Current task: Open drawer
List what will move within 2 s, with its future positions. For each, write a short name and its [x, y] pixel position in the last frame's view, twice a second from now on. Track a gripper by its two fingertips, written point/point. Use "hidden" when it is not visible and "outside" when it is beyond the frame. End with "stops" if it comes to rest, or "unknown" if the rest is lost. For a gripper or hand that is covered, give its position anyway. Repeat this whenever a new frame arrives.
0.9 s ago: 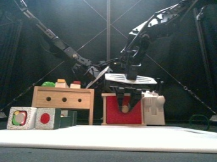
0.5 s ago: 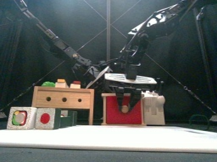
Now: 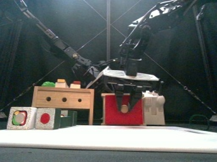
right gripper: [119, 112]/[129, 112] [119, 112]/[130, 113] [121, 112]/[132, 113] [122, 112]/[135, 113] [121, 114]/[136, 115]

